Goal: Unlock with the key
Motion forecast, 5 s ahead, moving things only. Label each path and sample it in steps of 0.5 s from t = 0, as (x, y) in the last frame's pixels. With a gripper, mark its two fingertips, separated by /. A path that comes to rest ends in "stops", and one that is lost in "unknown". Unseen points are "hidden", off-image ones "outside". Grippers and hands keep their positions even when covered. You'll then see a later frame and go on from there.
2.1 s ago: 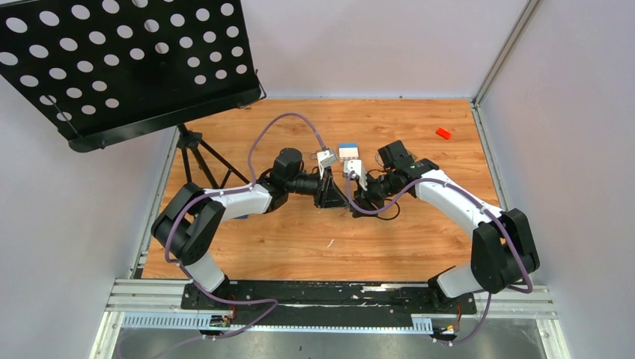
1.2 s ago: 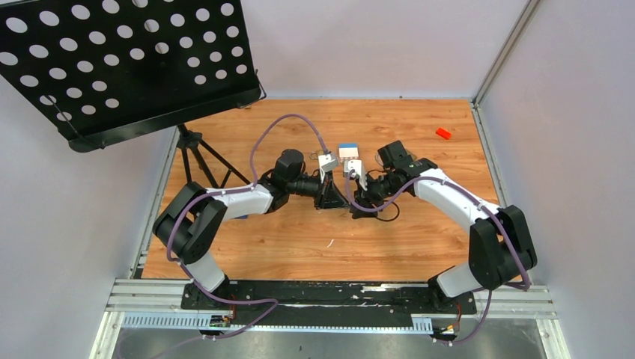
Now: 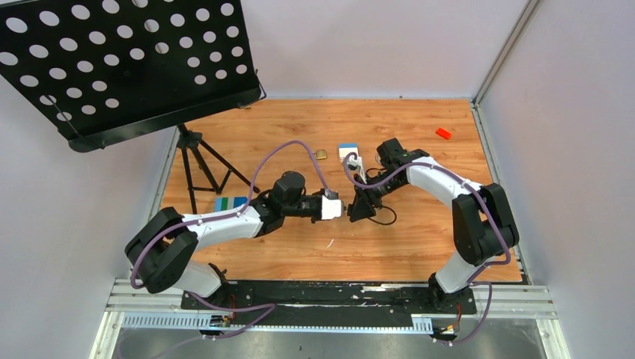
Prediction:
black cable lock with key: (369, 212) (369, 207) (367, 202) (364, 199) (364, 198) (363, 198) (363, 198) (361, 198) (360, 196) (362, 191) (363, 188)
robot's left gripper: (346, 209)/(346, 209) (338, 192)/(340, 211) (336, 180)/(341, 192) (347, 187)/(348, 189) (347, 194)/(348, 194) (350, 198)/(351, 198) (348, 197)/(349, 199) (335, 191)/(336, 195) (337, 193)/(339, 195) (346, 183)/(348, 184) (347, 185)/(349, 185)
robot's right gripper: (351, 218)/(351, 212) (352, 216)/(353, 209) (347, 208)/(347, 199) (346, 208)/(347, 198) (346, 205)/(348, 195) (347, 205)/(348, 195) (350, 206)/(354, 187) (357, 207)/(360, 187) (355, 201)/(358, 185) (357, 203)/(360, 188) (355, 198)/(357, 192)

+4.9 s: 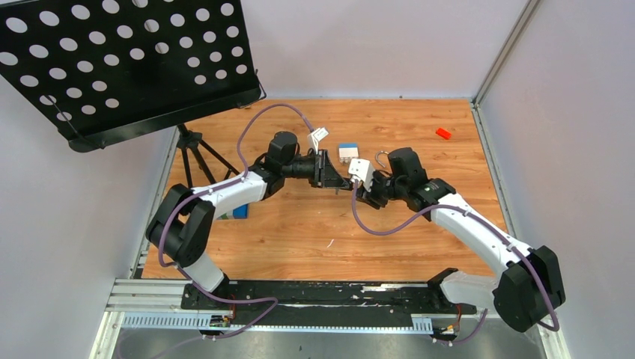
robot's left gripper: (347, 185)/(349, 185) (347, 187)/(348, 188) (333, 180)/(344, 189) (313, 167)/(326, 190) (311, 180)/(317, 207) (331, 192)/(333, 220) (338, 193)/(342, 215) (341, 204)/(343, 214) (335, 205)/(337, 214) (325, 183)/(329, 191) (325, 179)/(330, 186)
robot's right gripper: (357, 199)/(359, 190) (356, 197)/(356, 196) (356, 204)/(356, 203) (352, 215)/(352, 214) (350, 218)/(350, 217) (348, 219)/(348, 218) (348, 219)/(348, 218) (348, 219)/(348, 218) (360, 213)/(360, 212) (371, 227)/(370, 211) (383, 230)/(386, 206)

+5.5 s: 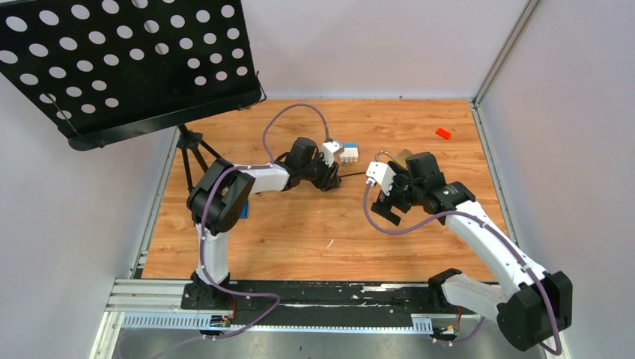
robot's left gripper: (335, 180)/(340, 185) (327, 171)/(342, 187) (315, 150)/(332, 168) (299, 172)/(313, 193) (310, 158)/(324, 178) (316, 141)/(334, 156) (321, 147)/(338, 161) (327, 145)/(344, 159) (329, 140)/(346, 154) (332, 145)/(349, 158) (337, 155)/(352, 166)
robot's right gripper: (380, 214)/(390, 186) (378, 201)/(396, 175) (375, 182)/(397, 160) (371, 184)/(392, 162) (374, 184)/(395, 161) (373, 186)/(393, 163) (374, 188)/(394, 165) (374, 189)/(394, 166) stops

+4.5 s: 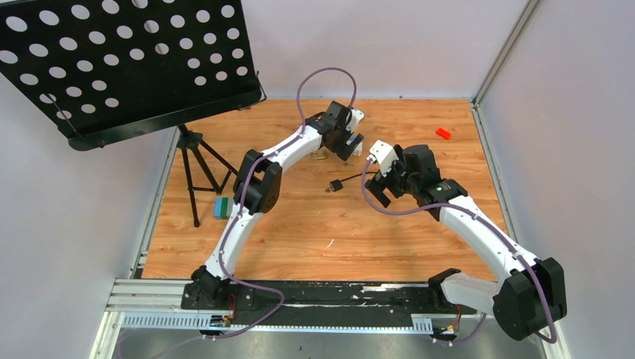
small silver keys: (345, 164) (345, 166) (345, 167) (344, 169) (343, 170) (349, 171) (357, 172) (362, 174) stops
robot's left gripper: (331, 143)/(348, 156) (337, 155)/(352, 166) (342, 162)/(350, 168) (345, 165)/(347, 167) (345, 171)/(345, 171) (352, 167)/(352, 167) (359, 169)/(359, 169) (364, 168)/(364, 168) stops
robot's right gripper: (373, 192)/(392, 169) (373, 193)/(391, 170) (372, 195)/(389, 171) (371, 196)/(388, 173) (372, 194)/(390, 170) (374, 188)/(393, 166) (363, 188)/(372, 167) (358, 181)/(366, 166) (363, 171)/(364, 171) (365, 177)/(369, 168) (362, 184)/(368, 170)

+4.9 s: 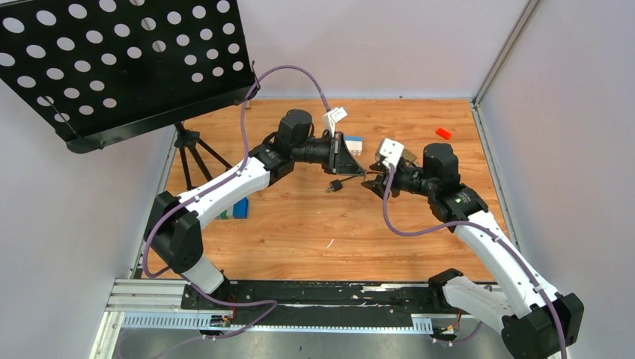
small silver keys: (365, 176) (367, 177) (369, 176) (370, 176) (369, 176) (370, 177) (372, 182) (367, 193) (363, 202) stops
robot's left gripper: (363, 171)/(363, 171) (367, 170)/(367, 170) (368, 170)/(368, 170) (369, 170)/(369, 170) (367, 170)/(367, 170) (358, 166)/(358, 166) (352, 166)/(353, 166) (357, 167)/(363, 174) (362, 190)/(363, 199) (364, 189)/(366, 200) (367, 197)/(367, 198)
robot's right gripper: (362, 182)/(369, 168) (362, 184)/(367, 173) (363, 183)/(369, 171) (366, 175)/(368, 171) (368, 174)/(368, 173) (370, 177)/(371, 177) (372, 179)/(372, 178) (369, 193)/(369, 193) (362, 203)/(362, 203) stops

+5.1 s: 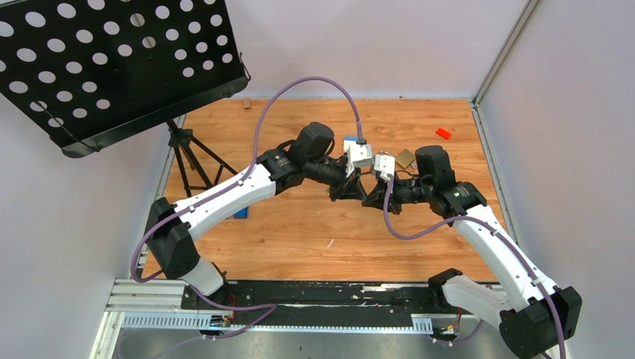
small silver keys: (362, 202) (363, 202) (360, 190) (364, 189) (360, 192) (360, 194) stops
robot's left gripper: (367, 198)/(367, 198) (367, 200)/(367, 200) (359, 185)/(359, 185) (363, 184)/(363, 184) (362, 186)/(362, 186) (362, 189)/(362, 189) (361, 192)/(361, 192) (354, 188)/(357, 202) (361, 179)/(363, 194) (367, 186)/(368, 193) (367, 191)/(367, 195)
robot's right gripper: (362, 203)/(362, 203) (363, 207)/(364, 201) (363, 204)/(366, 190) (360, 200)/(363, 188) (358, 193)/(358, 192) (361, 197)/(361, 196) stops

